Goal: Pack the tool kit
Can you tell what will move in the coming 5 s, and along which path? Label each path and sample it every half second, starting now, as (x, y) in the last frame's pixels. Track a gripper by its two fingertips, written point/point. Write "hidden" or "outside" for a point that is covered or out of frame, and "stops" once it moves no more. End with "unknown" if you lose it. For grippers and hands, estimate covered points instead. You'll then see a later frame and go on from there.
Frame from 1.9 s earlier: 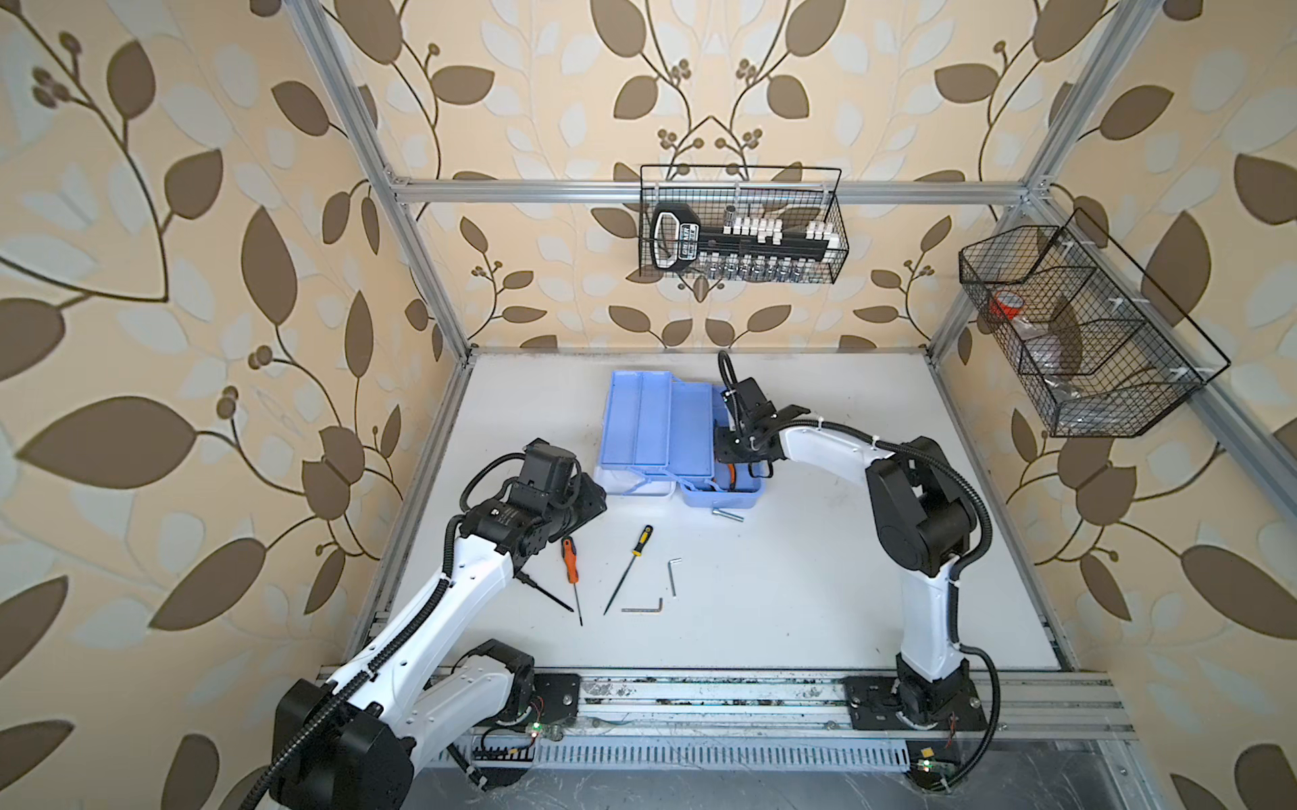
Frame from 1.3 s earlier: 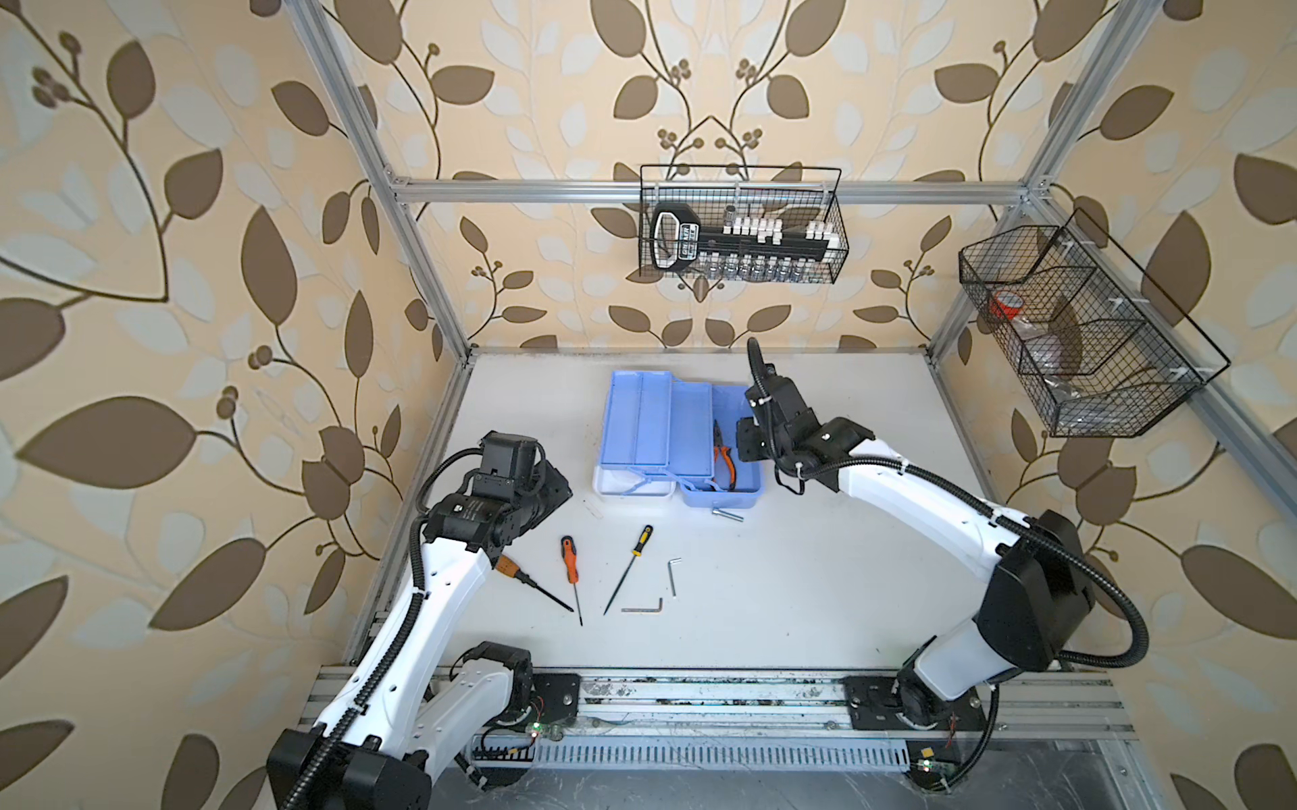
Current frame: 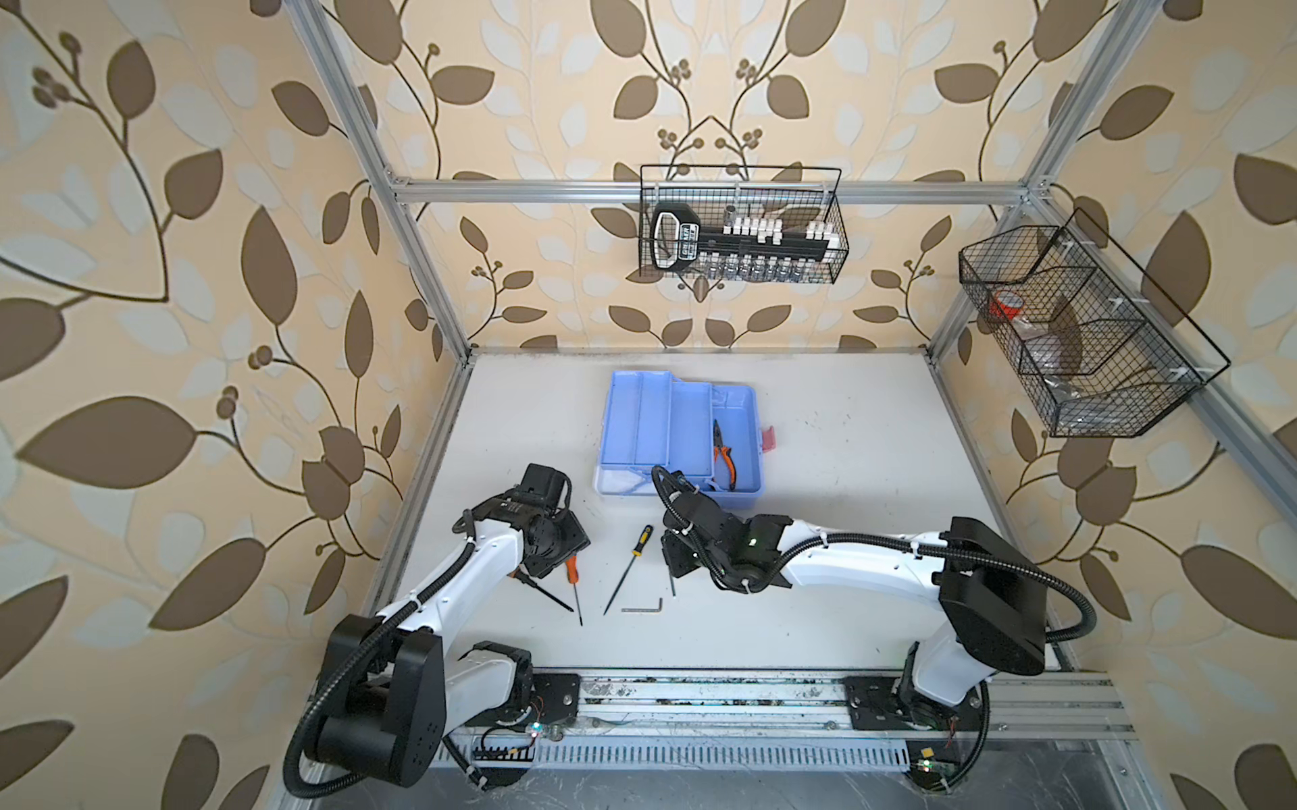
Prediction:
small red-orange screwdriver: (574, 577) (575, 577) (578, 575) (596, 555) (608, 555) (615, 548) (659, 478) (690, 427) stops
robot's left gripper: (555, 559)/(581, 541) (561, 560)/(574, 551) (565, 556)/(576, 549) (582, 525)/(595, 519) (595, 526)/(607, 520) (600, 522)/(612, 516) (573, 491)/(619, 468) (561, 504)/(610, 483) (560, 505)/(609, 484) (564, 523)/(606, 505) (598, 557)/(621, 548)
robot's right gripper: (664, 542)/(673, 537) (677, 544)/(686, 541) (683, 535)/(690, 532) (625, 555)/(644, 538) (591, 549)/(607, 537) (600, 538)/(605, 535) (626, 503)/(631, 502) (685, 404)/(692, 405) (684, 426)/(691, 427) (676, 422)/(695, 423) (712, 436)/(725, 436)

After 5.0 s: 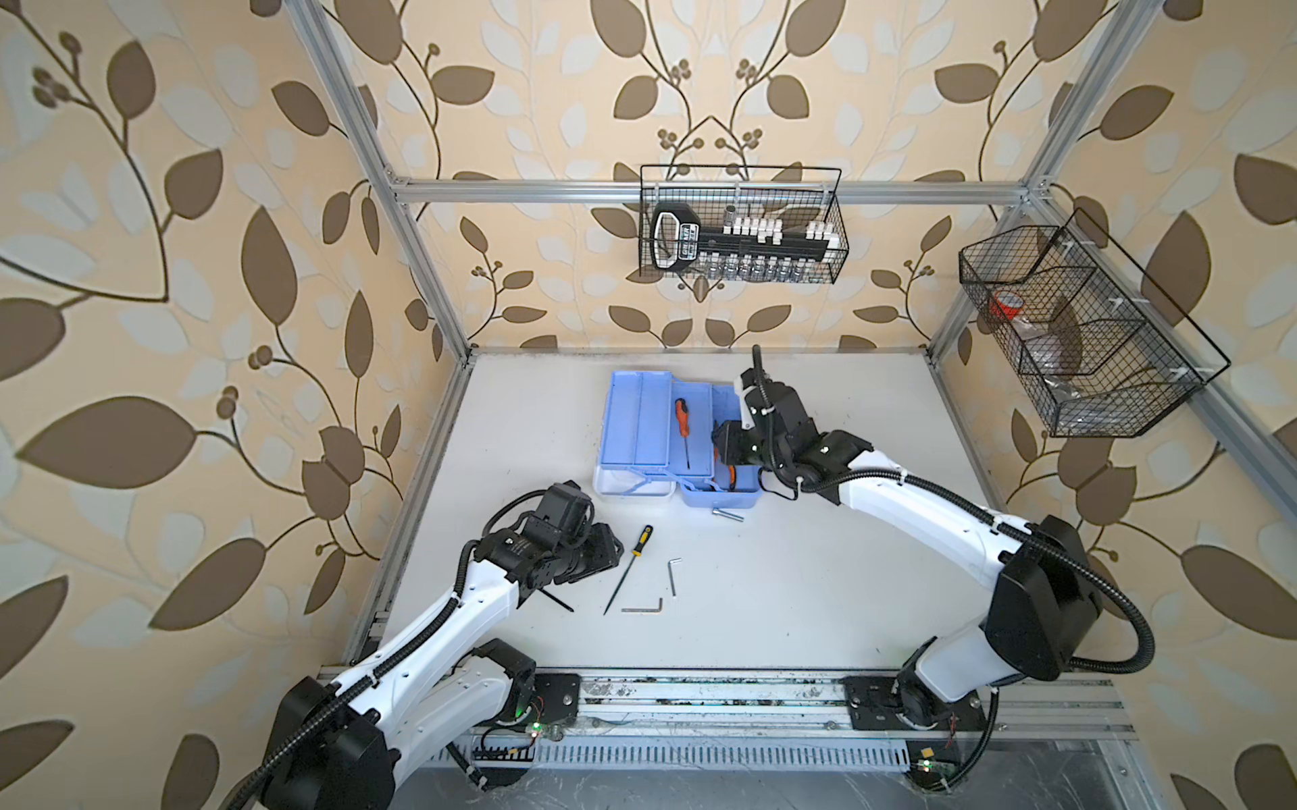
yellow and black screwdriver: (630, 565) (630, 565) (630, 565) (632, 567) (636, 553) (646, 542) (654, 541) (663, 530) (673, 513) (684, 454) (703, 407)
robot's left gripper: (598, 557)/(621, 548) (613, 563)/(629, 561) (619, 567)/(632, 567) (631, 559)/(632, 559) (635, 544)/(635, 544) (648, 533)/(648, 533) (650, 536)/(651, 536) (657, 534)/(658, 534) (653, 532)/(666, 531) (630, 478)/(681, 474) (586, 497)/(640, 492)
robot's right gripper: (712, 436)/(725, 436) (706, 499)/(720, 498) (699, 496)/(713, 495) (698, 495)/(712, 495) (684, 506)/(700, 506) (652, 500)/(670, 503) (651, 502)/(669, 504) (641, 490)/(653, 490) (645, 488)/(649, 488) (677, 406)/(682, 406) (699, 365)/(705, 366)

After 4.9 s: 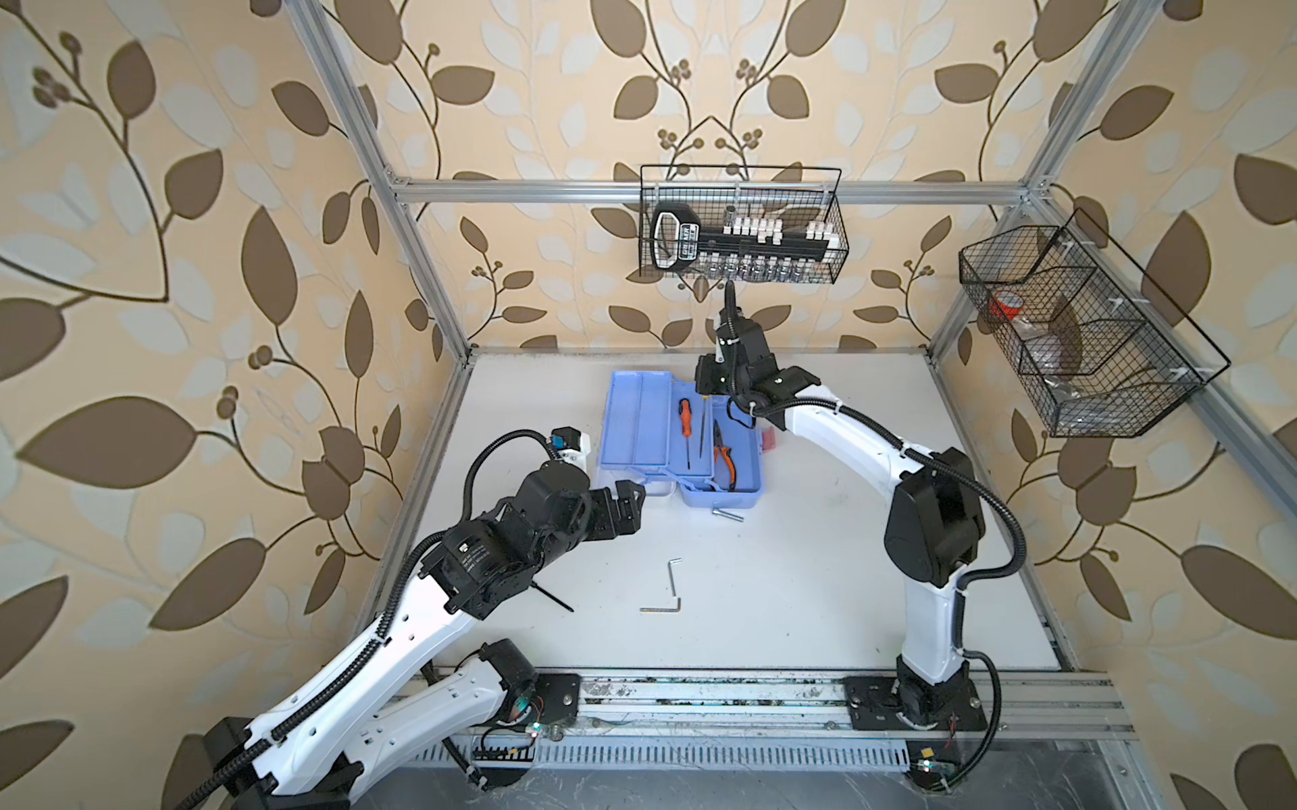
large orange screwdriver with black shaft: (529, 579) (529, 579) (529, 579) (529, 579) (529, 579) (529, 579) (529, 579) (529, 579) (529, 579) (533, 575) (551, 560)
robot's left gripper: (588, 496)/(642, 491) (585, 500)/(639, 495) (589, 507)/(643, 501) (590, 508)/(644, 501) (593, 509)/(646, 503) (595, 511)/(648, 504) (595, 511)/(647, 504) (535, 534)/(588, 511) (532, 582)/(552, 570) (536, 592)/(553, 579) (552, 579)/(553, 579)
robot's right gripper: (700, 366)/(706, 367) (699, 364)/(705, 364) (697, 366)/(703, 367) (701, 365)/(707, 366) (715, 355)/(720, 356) (697, 373)/(701, 374) (692, 388)/(703, 390) (702, 395)/(718, 397) (698, 432)/(715, 429) (723, 443)/(740, 442) (726, 437)/(743, 437)

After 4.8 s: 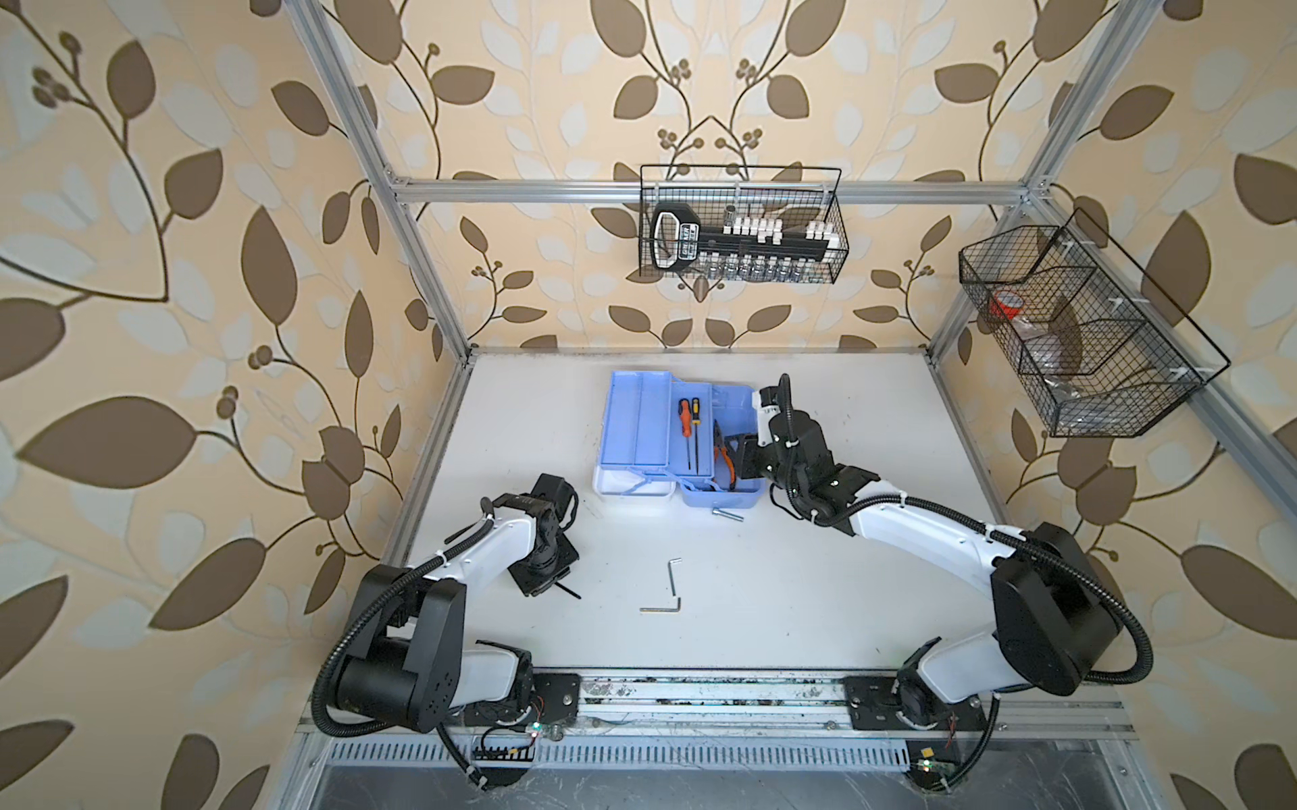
large orange screwdriver with black shaft: (535, 573) (570, 546) (604, 519) (617, 508) (621, 509) (627, 509) (631, 507) (649, 488) (684, 442) (719, 397) (687, 409)
robot's left gripper: (546, 584)/(553, 579) (556, 577)/(557, 576) (608, 521)/(609, 520) (624, 528)/(625, 527) (628, 530)/(629, 529) (636, 527)/(636, 526) (638, 525)/(639, 525) (642, 522)/(642, 522) (612, 498)/(657, 489) (583, 489)/(632, 480) (580, 494)/(630, 484)
robot's right gripper: (726, 440)/(743, 439) (722, 448)/(740, 447) (665, 440)/(693, 438) (609, 448)/(634, 445) (599, 452)/(623, 450) (635, 449)/(658, 446) (617, 459)/(639, 450) (606, 466)/(616, 462) (627, 445)/(636, 443) (710, 365)/(720, 367) (679, 368)/(688, 370)

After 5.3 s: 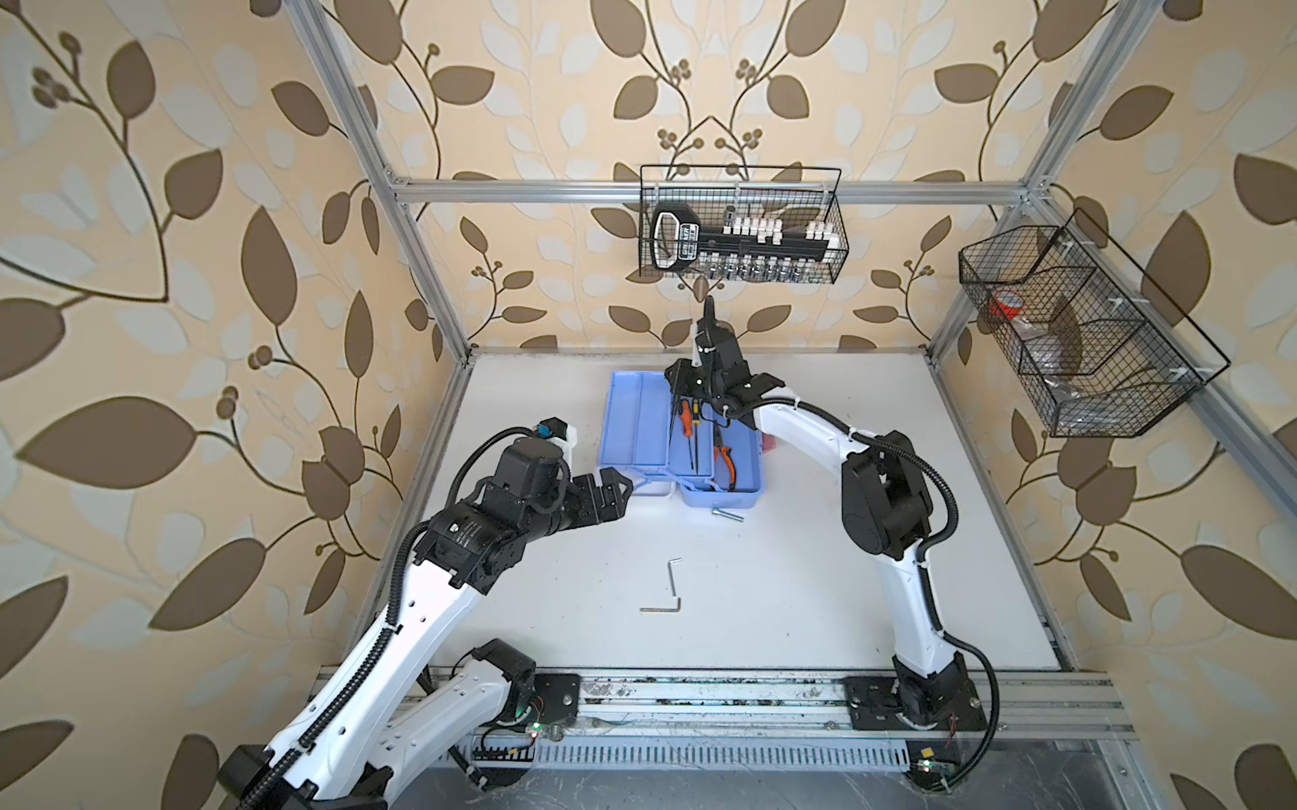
small silver socket: (727, 514) (727, 514) (727, 514) (726, 519) (726, 529) hidden hidden hidden hidden (839, 518) hidden
robot's left gripper: (579, 496)/(630, 486) (583, 498)/(633, 488) (583, 500)/(633, 489) (586, 500)/(630, 490) (587, 537)/(618, 528) (588, 552)/(613, 543) (601, 559)/(620, 550) (603, 559)/(624, 550) (621, 560)/(639, 551) stops
robot's right gripper: (669, 370)/(678, 372) (664, 378)/(680, 382) (664, 392)/(686, 396) (679, 389)/(698, 393) (697, 442)/(714, 439) (715, 517)/(731, 511) (703, 564)/(724, 559) (706, 570)/(735, 571) (834, 537)/(872, 562) (842, 470)/(860, 483) (799, 479)/(825, 489)

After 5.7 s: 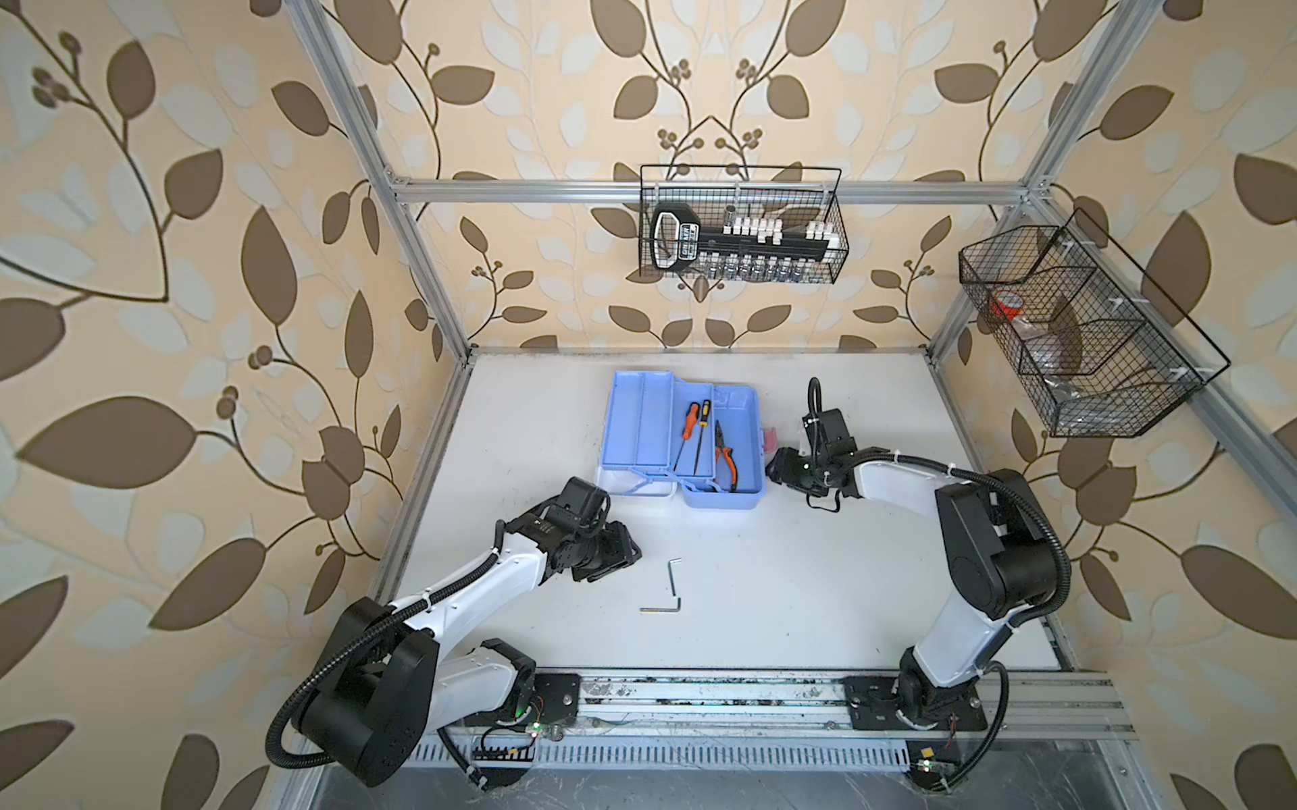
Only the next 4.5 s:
robot's left gripper: (619, 562)/(639, 554) (613, 558)/(634, 550) (613, 559)/(633, 550) (608, 555)/(628, 547) (587, 502)/(615, 488) (577, 443)/(583, 438) (573, 440)/(583, 432) (579, 439)/(589, 431) (578, 460)/(589, 451) (615, 531)/(635, 527)
robot's right gripper: (767, 470)/(790, 478) (739, 472)/(763, 477) (753, 472)/(768, 474) (769, 473)/(771, 473) (780, 438)/(782, 438) (675, 380)/(676, 380) (630, 396)/(632, 396) (635, 409)/(643, 409) (645, 411)/(658, 411) (726, 441)/(743, 441)

